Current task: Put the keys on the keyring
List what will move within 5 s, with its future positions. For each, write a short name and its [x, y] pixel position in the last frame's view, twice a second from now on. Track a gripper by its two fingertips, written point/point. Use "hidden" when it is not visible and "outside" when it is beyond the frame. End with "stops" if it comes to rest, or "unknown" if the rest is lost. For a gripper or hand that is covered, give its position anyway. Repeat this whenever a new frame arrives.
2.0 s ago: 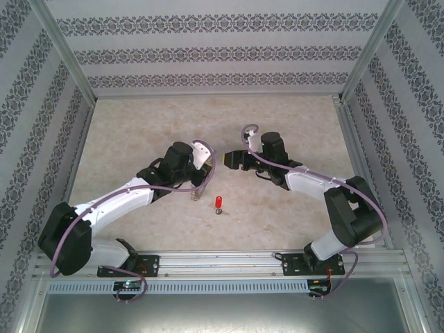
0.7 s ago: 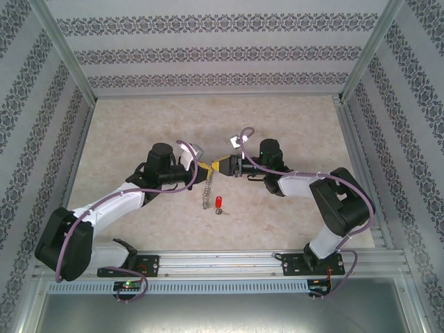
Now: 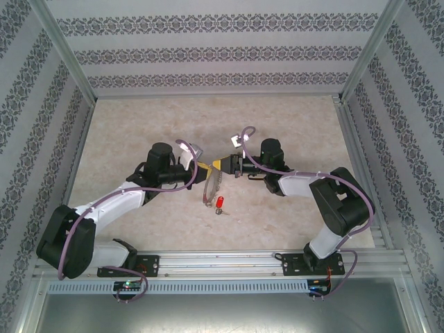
metal ring plate with small keyrings: [213, 185] [212, 182] [219, 177] [223, 174] [223, 174] [223, 174] [223, 174] [223, 174] [223, 174] [224, 174] [225, 169]
robot's left gripper: [211, 170]/[211, 171] [196, 158]/[206, 166] [197, 166]/[207, 172] [197, 157]/[208, 160] [211, 148]/[223, 150] [231, 153]/[240, 157] [231, 153]/[239, 157] [230, 156]/[237, 159] [230, 157]/[236, 160] [233, 159]/[233, 159] [232, 150]/[233, 150]
robot's right gripper: [213, 164]/[213, 164] [213, 162]/[213, 162] [214, 160]/[215, 160] [234, 151]/[240, 155] [243, 155]/[250, 159] [256, 160]/[266, 165] [257, 163]/[266, 168] [257, 161]/[266, 167] [257, 161]/[266, 166] [258, 154]/[267, 159] [251, 135]/[263, 141]

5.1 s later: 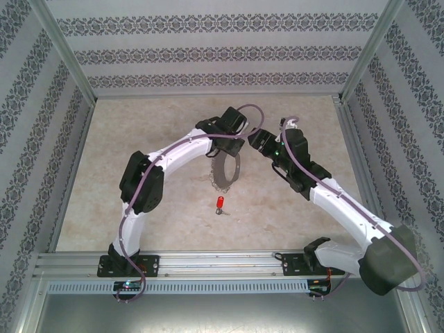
metal ring plate with small keyrings: [225, 168] [224, 159] [219, 152] [212, 161] [207, 166] [206, 166] [205, 166] [210, 166] [217, 165] [214, 162] [213, 163]
robot's left gripper: [233, 146]/[233, 146] [225, 137]/[226, 137] [208, 135]/[208, 135] [198, 128]/[198, 128] [202, 146]/[202, 146] [201, 144]/[201, 144] [208, 145]/[208, 145] [211, 149]/[211, 149] [214, 146]/[214, 146] stops
robot's right gripper: [252, 132]/[265, 139] [256, 128]/[269, 137] [241, 120]/[254, 128] [245, 141]/[259, 145] [226, 151]/[234, 152] [214, 156]/[219, 157] [224, 151]/[229, 151] [218, 154]/[220, 152] [216, 151]/[218, 149] stops

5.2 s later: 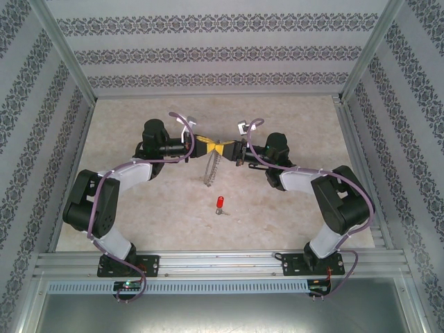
robot's left gripper: [215, 145]/[215, 145] [212, 134]/[214, 136] [208, 134]/[210, 135] [211, 144]/[211, 144] [213, 144]/[214, 145] [216, 142]/[216, 142] [212, 139]/[214, 140] [212, 141]/[214, 142] [213, 141]/[215, 142] [215, 141]/[215, 141] [215, 147]/[215, 147]
robot's right gripper: [216, 147]/[216, 147] [218, 144]/[218, 144] [218, 144]/[218, 144] [218, 143]/[218, 143] [218, 143]/[218, 143] [218, 143]/[218, 143] [219, 142]/[219, 142] [219, 141]/[219, 141] [219, 140]/[219, 140] [219, 141]/[219, 141] [227, 138]/[229, 137]

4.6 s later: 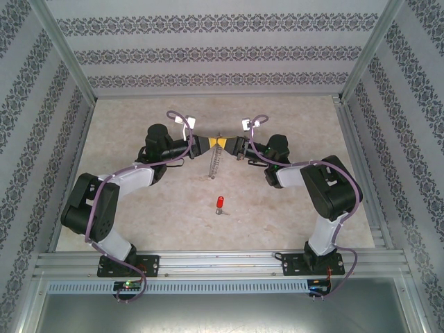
metal ring plate with small keyrings: [216, 157] [217, 162] [217, 166] [215, 165] [216, 166] [217, 167] [218, 168] [216, 168] [214, 166] stops
robot's left gripper: [215, 141]/[216, 141] [215, 148]/[215, 149] [215, 151]/[215, 151] [215, 151]/[215, 151] [216, 153]/[216, 153] [216, 153]/[216, 153] [216, 153]/[216, 153] [216, 153]/[216, 153] [216, 151]/[216, 151] [214, 145]/[217, 152] [194, 128]/[211, 139]
robot's right gripper: [219, 141]/[219, 140] [228, 138]/[229, 136] [223, 147]/[224, 145] [219, 148]/[220, 146] [217, 149]/[217, 148] [216, 150]/[217, 149] [217, 151]/[218, 149] [218, 153]/[218, 152] [217, 150]/[217, 150] [214, 148]/[214, 148] [214, 147]/[214, 147]

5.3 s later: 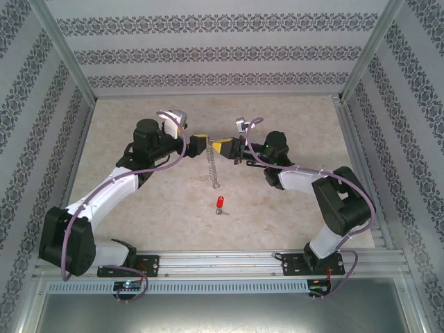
metal ring plate with small keyrings: [212, 164] [219, 159] [213, 156] [210, 156] [214, 155] [212, 156] [215, 158] [219, 160] [216, 162] stops
robot's left gripper: [188, 126]/[207, 136] [186, 124]/[205, 133] [203, 140]/[209, 144] [208, 140]/[213, 142] [211, 137]/[214, 139] [213, 136]/[213, 137] [213, 141]/[213, 141] [211, 146]/[211, 146] [213, 145]/[213, 145] stops
robot's right gripper: [214, 145]/[214, 144] [218, 145]/[218, 144] [219, 141]/[219, 140] [217, 138]/[217, 138] [216, 138]/[216, 138] [216, 139]/[216, 138] [227, 135]/[229, 132] [227, 139]/[229, 137] [220, 146]/[221, 143] [217, 145]/[218, 142] [222, 145]/[224, 142]

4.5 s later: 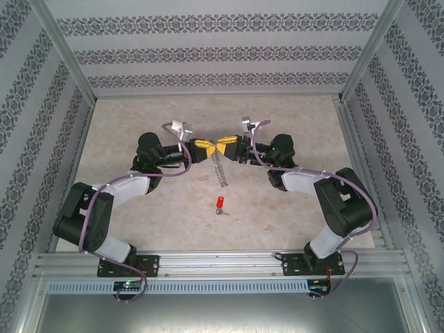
metal ring plate with small keyrings: [218, 164] [217, 164] [217, 164] [218, 165] [218, 165] [217, 161] [215, 156] [213, 153] [213, 155] [212, 158] [212, 160]
robot's left gripper: [215, 148]/[215, 148] [215, 147]/[215, 147] [215, 147]/[215, 147] [216, 147]/[216, 147] [203, 128]/[206, 134] [195, 127]/[199, 137] [202, 135]/[204, 137] [204, 136]/[205, 138] [206, 140]/[207, 141] stops
robot's right gripper: [217, 145]/[218, 142] [223, 145]/[224, 142] [221, 147]/[222, 143] [218, 145]/[218, 145] [220, 144]/[220, 144] [219, 142]/[219, 142] [216, 137]/[216, 137] [216, 132]/[216, 132] [213, 134]/[213, 134] stops

